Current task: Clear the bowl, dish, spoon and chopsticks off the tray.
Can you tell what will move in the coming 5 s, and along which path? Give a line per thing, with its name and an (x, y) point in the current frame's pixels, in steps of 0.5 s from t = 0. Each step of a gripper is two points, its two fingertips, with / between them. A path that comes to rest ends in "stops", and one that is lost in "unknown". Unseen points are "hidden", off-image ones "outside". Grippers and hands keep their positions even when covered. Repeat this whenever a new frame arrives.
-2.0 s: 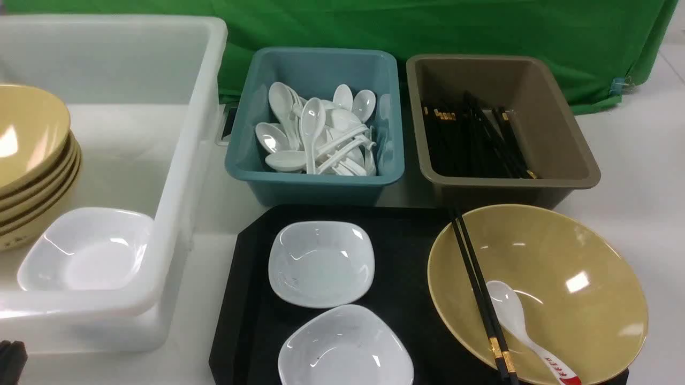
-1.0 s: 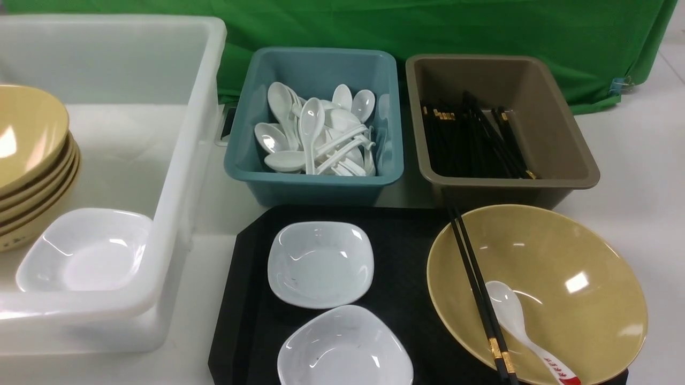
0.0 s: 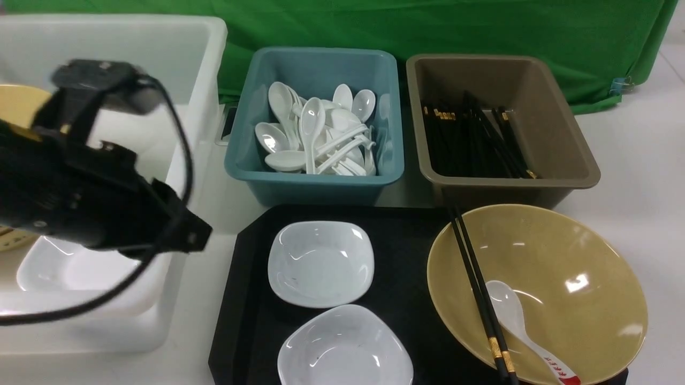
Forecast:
black chopsticks with gold bands: (483, 296) (483, 296) (483, 296) (493, 287) (518, 227) (528, 75) (495, 132) (490, 139) stops
white spoon with red tip: (529, 335) (529, 335) (529, 335) (534, 334) (546, 334) (546, 334) (546, 334) (546, 334) (547, 333) (530, 294) (437, 101)
robot's left gripper: (193, 229)/(195, 230) (313, 219)/(315, 221) (353, 214)/(355, 216) (358, 222)/(359, 224) (364, 209)/(365, 211) (377, 55)/(379, 56) (382, 81)/(384, 82) (383, 174)/(385, 175) (421, 278)/(422, 280) (410, 256)/(412, 258) (317, 56)/(320, 56)
robot's right gripper: outside (552, 249)/(568, 243) (463, 282)/(506, 270) (470, 293)/(475, 291) (483, 235)/(489, 233) (497, 61)/(502, 61) (472, 104)/(498, 100) (570, 142)/(574, 140) (546, 343)/(576, 312) (553, 348)/(558, 343) (442, 93)/(447, 91)

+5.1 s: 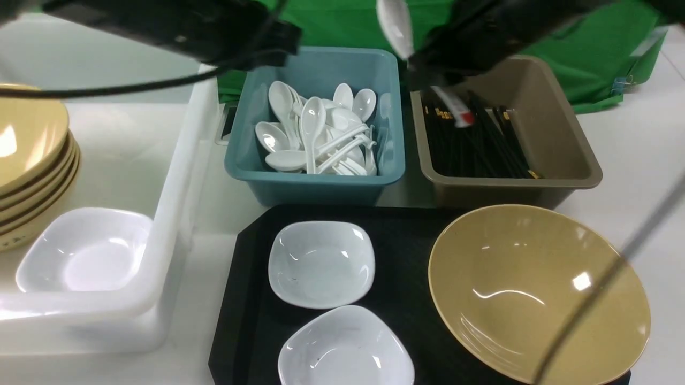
white spoon with red tip: (418, 62) (344, 90) (333, 137) (333, 137) (333, 137) (333, 137) (333, 137) (333, 137) (333, 137) (333, 137) hidden
white square dish: (346, 355) (346, 355) (346, 355) (345, 343) (345, 330) (245, 285) (79, 219) (85, 248) stops
white square dish: (321, 264) (321, 264) (321, 264) (321, 264) (321, 264) (321, 264) (321, 264) (321, 264) (321, 264) (321, 264) (319, 251)
robot's left gripper: (283, 51)/(285, 51) (255, 92)/(257, 92) (307, 313)/(311, 315) (285, 320)/(324, 341) (311, 351)/(317, 353) (154, 145)/(156, 144) (21, 221)/(23, 221) outside/(15, 193) (298, 204)/(302, 206) (321, 276)/(350, 321) (339, 287)/(345, 294)
robot's right gripper: (410, 90)/(415, 88) (332, 88)/(363, 81) (487, 63)/(488, 63) (554, 208)/(554, 207) (556, 200)/(557, 200) (483, 121)/(483, 120) (134, 107)/(134, 106) (225, 48)/(226, 47) (586, 115)/(587, 115) (629, 123)/(629, 123) (620, 120)/(620, 120)

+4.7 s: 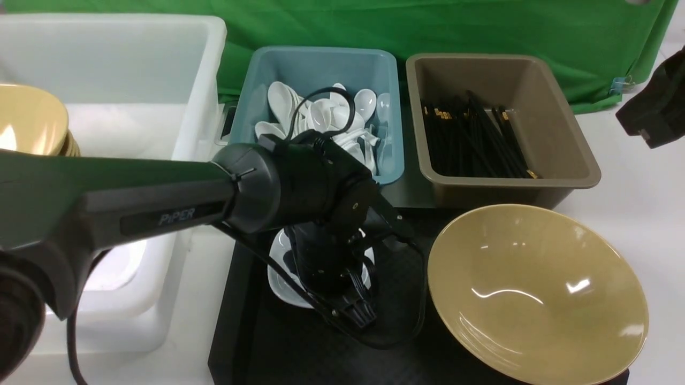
white square dish: (321, 264) (317, 242) (222, 243) (128, 243) (88, 244) (84, 244) stops
large tan bowl: (538, 294) (538, 294) (538, 294) (538, 294) (538, 294) (538, 294) (538, 294) (528, 290) (480, 207) (169, 16) (95, 70)
robot's left gripper: (323, 280)/(347, 315) (350, 240)/(351, 242) (127, 19)/(129, 20) (113, 192)/(115, 193) (86, 189)/(142, 190) (149, 138)/(180, 135) (397, 216)/(422, 217) (441, 272)/(488, 277) (414, 189)/(416, 189) outside outside
robot's right gripper: (627, 122)/(627, 122) (599, 77)/(600, 76) outside (263, 89)/(263, 89) (287, 86)/(288, 86) outside outside outside (684, 175)/(684, 175) outside (124, 45)/(124, 44)

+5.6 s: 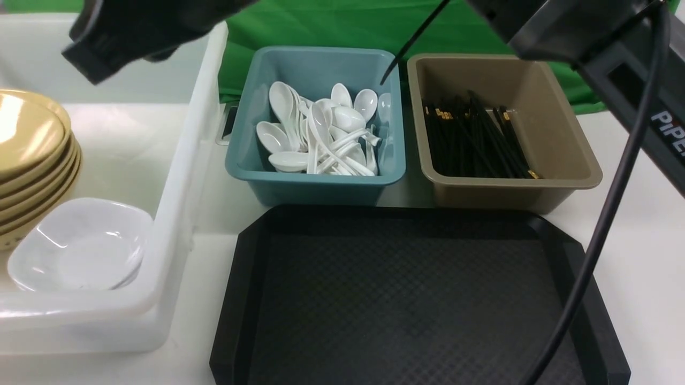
robot's left gripper: outside outside outside (62, 283)/(62, 283) (56, 284)/(57, 284) outside (12, 345)/(13, 345) stops
robot's right gripper: (90, 41)/(91, 40) outside outside outside outside outside outside outside outside outside outside

